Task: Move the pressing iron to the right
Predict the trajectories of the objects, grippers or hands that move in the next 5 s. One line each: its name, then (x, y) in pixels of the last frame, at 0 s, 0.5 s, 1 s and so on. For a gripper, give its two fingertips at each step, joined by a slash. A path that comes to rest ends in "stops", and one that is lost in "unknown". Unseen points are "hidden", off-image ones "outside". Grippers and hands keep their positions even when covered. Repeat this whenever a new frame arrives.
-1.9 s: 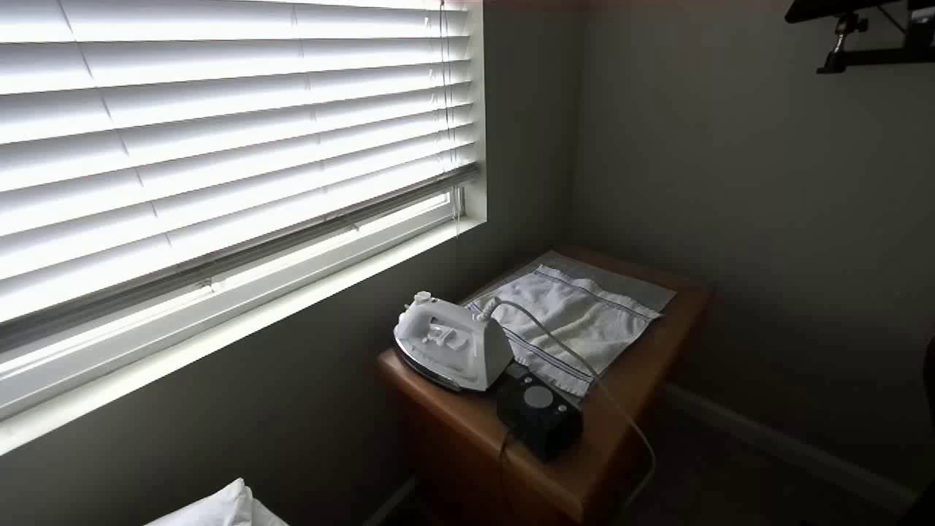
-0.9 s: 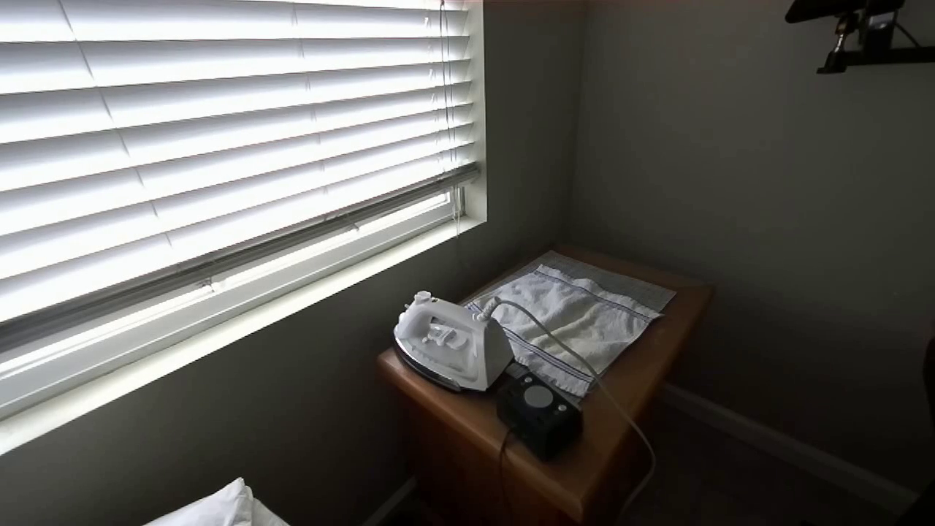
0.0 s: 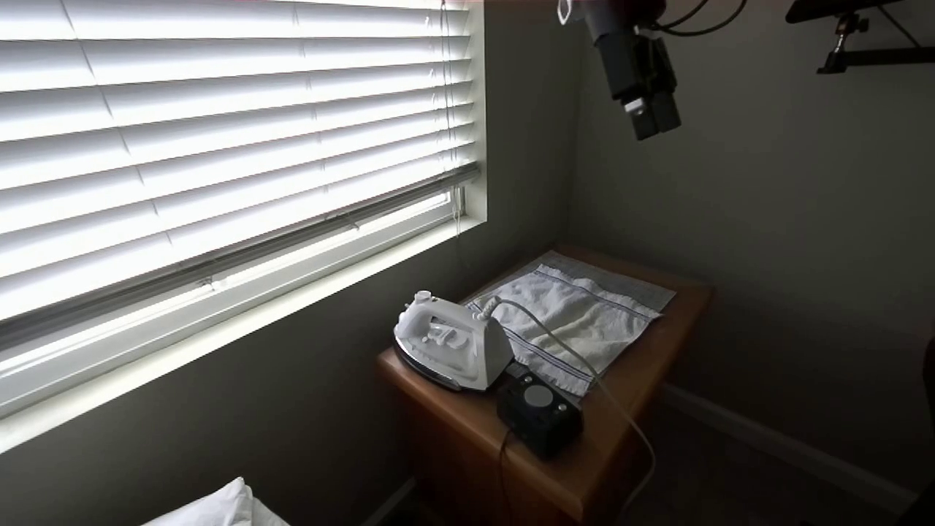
gripper: (669, 131)/(647, 140) (611, 151)/(581, 164) (611, 149)/(580, 162) (541, 176)/(505, 187) (506, 243)/(468, 256) (505, 265)/(468, 280) (505, 265)/(468, 280) (503, 270)/(464, 285) (485, 277)/(444, 296) (471, 286)/(432, 307) (466, 290)/(429, 313)

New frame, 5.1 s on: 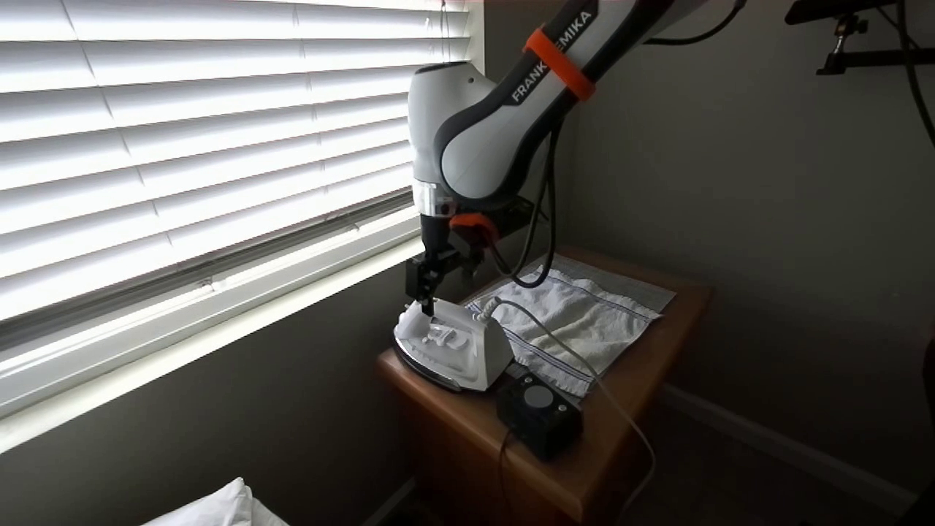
white pressing iron: (453, 343) (453, 343) (453, 343) (453, 343) (454, 344) (454, 345) (455, 345) (455, 344) (454, 342) (468, 326) (498, 307)
gripper: (465, 290)/(429, 313) (460, 291)/(425, 315) (451, 297)/(423, 316) (443, 306)/(427, 317) (448, 305)/(425, 323) (446, 311)/(433, 321) (447, 310)/(435, 320) (448, 310)/(435, 320) (447, 306)/(434, 316) (452, 287)/(439, 297) (487, 269)/(473, 277)

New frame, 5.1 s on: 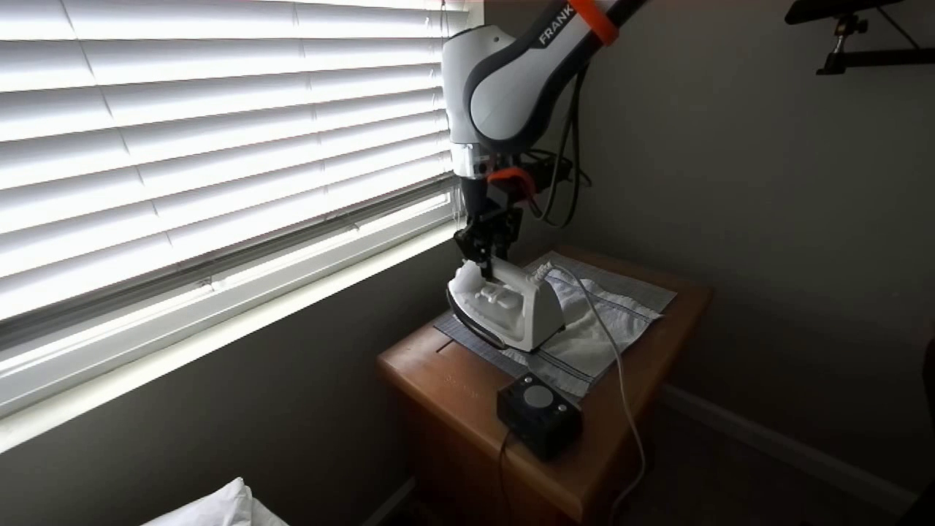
white pressing iron: (505, 302) (521, 316) (520, 316) (546, 301) (571, 286) (596, 272) (605, 276) (605, 279) (610, 274) (623, 262) (633, 250)
gripper: (500, 269)/(487, 277) (518, 280)/(505, 289) (518, 280)/(505, 289) (528, 285)/(515, 294) (549, 257)/(536, 264) (593, 235)/(580, 244) (601, 243)/(589, 252) (601, 243)/(588, 252) (606, 249)/(593, 258) (622, 233)/(610, 241) (638, 218)/(628, 226)

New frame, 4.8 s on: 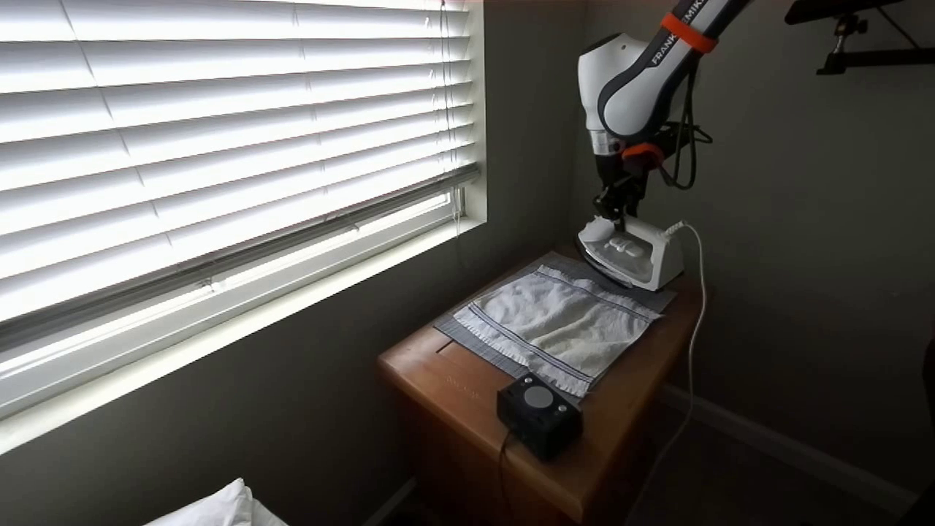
white pressing iron: (631, 253) (635, 246) (628, 250) (624, 253) (624, 253) (620, 254) (615, 257) stops
gripper: (631, 222)/(621, 230) (640, 217)/(633, 225) (634, 223)/(627, 230) (631, 225)/(624, 232) (631, 225)/(624, 231) (627, 226)/(619, 233) (621, 230)/(613, 237) (616, 221)/(604, 231) (628, 207)/(609, 222) (635, 192)/(613, 205) (632, 192)/(608, 207)

